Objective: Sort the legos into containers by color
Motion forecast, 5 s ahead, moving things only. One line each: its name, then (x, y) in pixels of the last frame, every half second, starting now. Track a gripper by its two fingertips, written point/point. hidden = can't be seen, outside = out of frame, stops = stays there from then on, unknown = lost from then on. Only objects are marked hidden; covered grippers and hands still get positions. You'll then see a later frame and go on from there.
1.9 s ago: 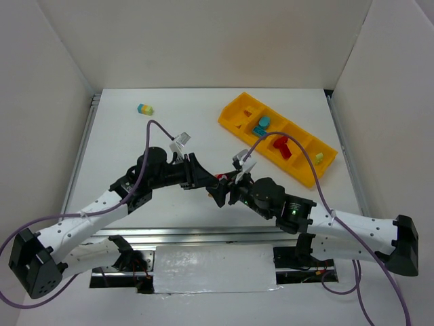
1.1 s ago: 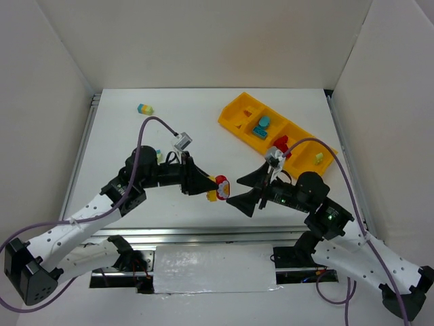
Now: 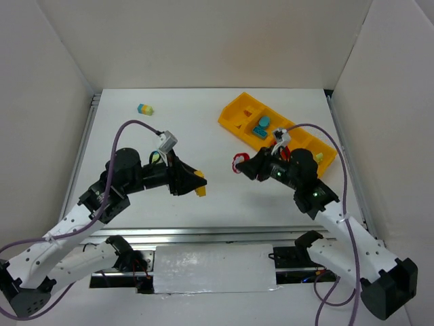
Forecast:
red round lego with flower print: (241, 163) (260, 155) (280, 148) (294, 143) (294, 143) hidden hidden hidden hidden (294, 143) (294, 143)
long yellow lego brick: (200, 183) (202, 183) (203, 183) (208, 184) (214, 184) hidden hidden hidden (237, 117) stops
robot's left gripper: (202, 175)/(206, 181) (192, 181)/(198, 185) (195, 181)/(201, 185) (210, 175)/(214, 179) (218, 178)/(220, 182) (205, 161)/(219, 165) (155, 154)/(177, 148) (143, 163)/(167, 156) (134, 165)/(156, 155) (143, 157)/(162, 149) (147, 160)/(162, 154)
robot's right gripper: (237, 164)/(243, 163) (286, 135)/(293, 140) (267, 130)/(286, 140) (226, 195)/(229, 182) (213, 198)/(213, 186) (207, 179)/(210, 175) (227, 106)/(234, 109) (228, 101)/(245, 107) (228, 111)/(249, 115) (217, 159)/(237, 158) (218, 161)/(238, 158)

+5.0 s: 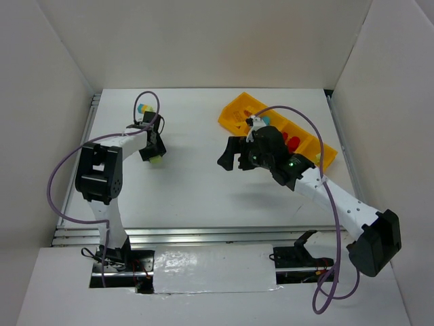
small teal lego brick: hidden hidden hidden hidden hidden (221, 166) (226, 182) (232, 199) (236, 205) (238, 199) (238, 197)
lime green square lego brick: (156, 158) (165, 161) (200, 165) (208, 168) (212, 167) (221, 172) (229, 186) (237, 201) (241, 207) (243, 203) (243, 201)
robot's left gripper: (149, 159)/(160, 155) (158, 158)/(170, 153) (198, 167)/(207, 159) (202, 170)/(211, 161) (204, 170)/(213, 160) (207, 155)/(226, 152) (222, 176)/(228, 194) (237, 190)/(238, 199) (237, 189)/(239, 203) (237, 193)/(238, 205) (238, 196)/(238, 204)
robot's right gripper: (218, 161)/(238, 159) (218, 173)/(235, 172) (199, 180)/(212, 173) (201, 169)/(213, 166) (201, 167)/(208, 165) (219, 168)/(225, 164) (232, 203)/(233, 195) (234, 213)/(233, 204) (233, 209)/(234, 200) stops

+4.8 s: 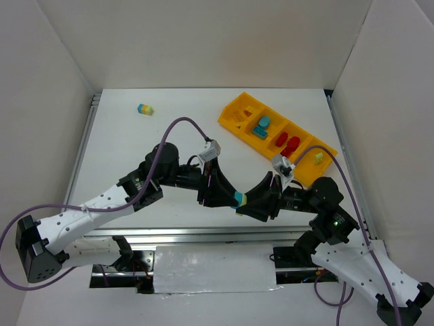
small teal lego brick: (238, 199) (238, 194) (234, 159) hidden (261, 138) stops
lime green square lego brick: (243, 202) (242, 199) (249, 181) (283, 173) (284, 174) hidden hidden hidden hidden hidden (314, 168)
robot's left gripper: (238, 195)/(238, 204) (237, 190)/(238, 198) (232, 153)/(237, 158) (254, 125)/(261, 127) (251, 127)/(267, 131) (228, 109)/(249, 112) (165, 149)/(189, 148) (153, 153)/(176, 148) (133, 134)/(152, 124) (141, 128)/(152, 113) (142, 117)/(153, 102)
robot's right gripper: (235, 207)/(236, 198) (235, 202)/(236, 194) (241, 181)/(246, 177) (282, 166)/(288, 170) (283, 169)/(290, 173) (296, 160)/(303, 166) (305, 149)/(311, 155) (302, 140)/(319, 156) (250, 148)/(269, 155) (234, 178)/(249, 179) (233, 184)/(246, 184)

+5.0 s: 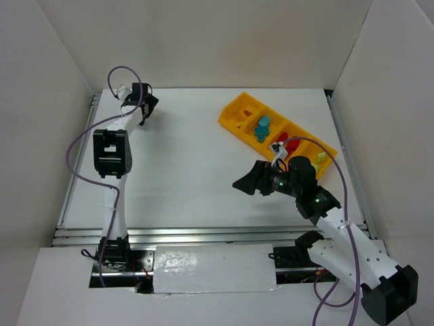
rounded teal lego brick: hidden hidden hidden hidden hidden hidden (214, 145) (217, 167) (221, 186) stops
small yellow lego brick: hidden hidden hidden hidden hidden hidden (211, 149) (212, 172) (216, 190) (216, 193) (215, 194)
small lime green lego brick: hidden hidden hidden hidden hidden hidden (207, 154) (207, 175) (210, 193) (210, 196) (209, 198)
robot's left gripper: (143, 118)/(152, 103) (147, 114)/(158, 101) (141, 117)/(154, 105) (135, 116)/(146, 105) (135, 118)/(141, 113) (137, 121)/(143, 116) (181, 129)/(189, 129) (205, 174)/(210, 182) (212, 192)/(215, 201) (214, 195)/(217, 204) (211, 189)/(218, 208)
robot's right gripper: (233, 184)/(246, 183) (234, 188)/(246, 187) (234, 191)/(246, 190) (233, 191)/(245, 190) (233, 191)/(245, 190) (234, 191)/(246, 190) (244, 167)/(258, 172) (246, 166)/(255, 169) (224, 190)/(234, 191) (220, 194)/(226, 195) (219, 193)/(223, 193)

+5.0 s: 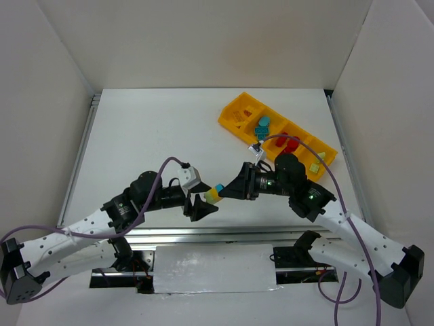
rounded teal lego brick: (220, 190) (219, 190) (224, 181) (232, 167) (241, 152) (250, 139) (256, 133) (261, 128) stops
small yellow lego brick: (215, 194) (214, 194) (212, 194) (210, 193) (207, 192) (208, 192) (211, 194) (214, 196) (220, 201) (223, 204) (223, 206)
small lime green lego brick: (209, 198) (208, 197) hidden hidden hidden hidden hidden hidden (215, 201) (217, 203) (217, 204)
robot's left gripper: (211, 189)/(218, 208) (214, 189)/(219, 204) (216, 192)/(220, 202) (216, 190)/(220, 200) (209, 191)/(214, 200) (202, 189)/(209, 195) (202, 192)/(208, 199) (213, 192)/(218, 201) (224, 198)/(226, 209) (226, 200)/(228, 211) (226, 190)/(231, 214)
robot's right gripper: (219, 193)/(223, 193) (218, 194)/(222, 194) (218, 194)/(222, 194) (219, 192)/(223, 192) (232, 172)/(238, 173) (257, 122)/(264, 125) (252, 118)/(271, 125) (223, 167)/(236, 168) (220, 193)/(228, 193) (220, 200)/(224, 201) (220, 201)/(223, 202)

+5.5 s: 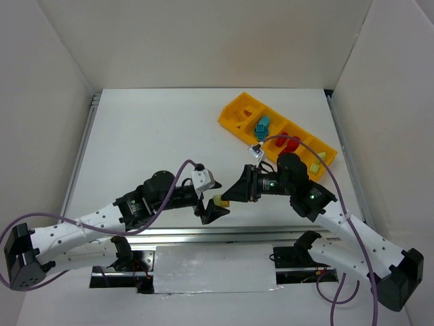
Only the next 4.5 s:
small yellow lego brick: (224, 201) (229, 201) (233, 202) (234, 202) (234, 195) (239, 179) (241, 140) (239, 101) (238, 106) (237, 110)
small lime green lego brick: (218, 200) (222, 201) (226, 203) (226, 202) (225, 197) (221, 194) (213, 188) (208, 186) hidden hidden
robot's left gripper: (221, 186)/(229, 210) (223, 193)/(228, 216) (228, 198)/(230, 214) (229, 200)/(231, 211) (227, 193)/(229, 204) (223, 193)/(227, 204) (208, 184)/(215, 191) (204, 186)/(212, 191) (211, 184)/(219, 189) (274, 159)/(281, 164)
robot's right gripper: (222, 196)/(225, 196) (227, 192)/(232, 190) (229, 198)/(234, 195) (229, 198)/(234, 196) (230, 192)/(235, 190) (238, 180)/(243, 179) (240, 126)/(247, 129) (237, 99)/(249, 105) (248, 93)/(269, 102) (295, 146)/(312, 158)

